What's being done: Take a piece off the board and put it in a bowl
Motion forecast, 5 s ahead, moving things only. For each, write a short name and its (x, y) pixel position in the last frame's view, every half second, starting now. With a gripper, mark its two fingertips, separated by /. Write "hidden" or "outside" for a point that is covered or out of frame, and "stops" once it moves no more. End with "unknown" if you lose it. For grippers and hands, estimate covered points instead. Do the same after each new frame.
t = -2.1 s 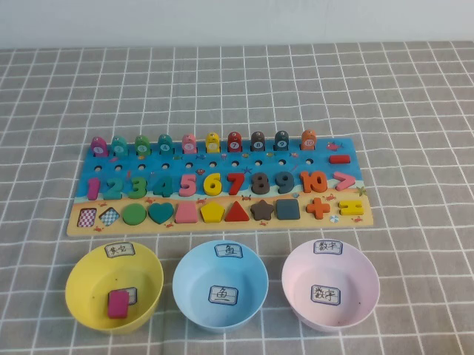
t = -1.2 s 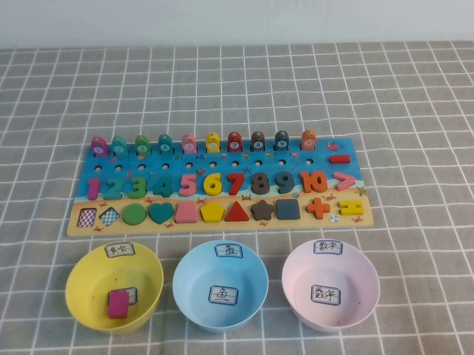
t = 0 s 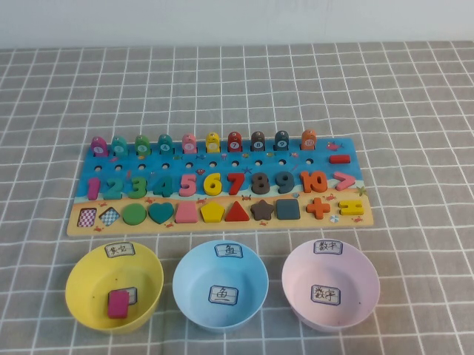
robot's right gripper: outside (438, 218)/(438, 218) (360, 202)/(360, 202) (344, 202)/(353, 201) (336, 201)/(359, 200) (343, 207)/(365, 206) (339, 210)/(365, 209) (336, 210)/(362, 209) (341, 210)/(362, 209) stops

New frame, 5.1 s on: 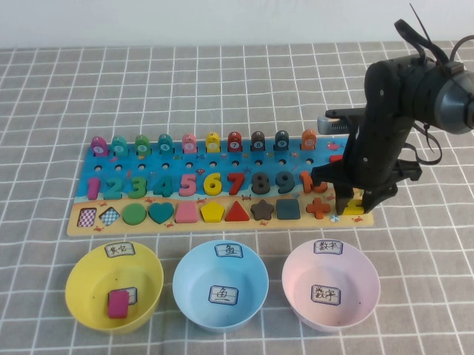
yellow equals sign piece: (353, 207) (353, 204) (355, 198) (364, 176) hidden hidden hidden hidden hidden hidden hidden
robot's right gripper: (341, 210)/(362, 209) (341, 209)/(362, 208) (342, 200)/(363, 199) (352, 178)/(375, 175) (309, 219)/(332, 212) (224, 274)/(247, 262) (154, 308)/(177, 292) (125, 309)/(148, 294) (119, 301)/(142, 286) (116, 281)/(139, 268) (118, 274)/(141, 262)

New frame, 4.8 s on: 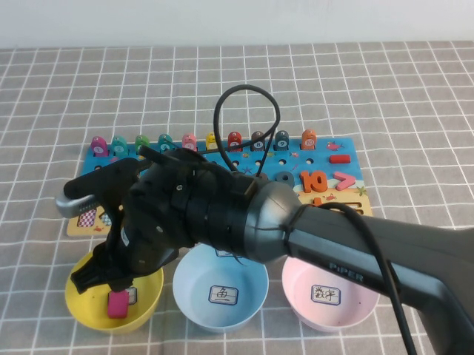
robot's right gripper: (117, 274)/(141, 262) (120, 277)/(143, 265) (129, 287)/(151, 274) (133, 293)/(155, 278) (125, 288)/(152, 271) (154, 257)/(163, 250) (221, 240)/(221, 240) (303, 268)/(303, 268) (331, 286)/(331, 286) (409, 231)/(409, 231) outside

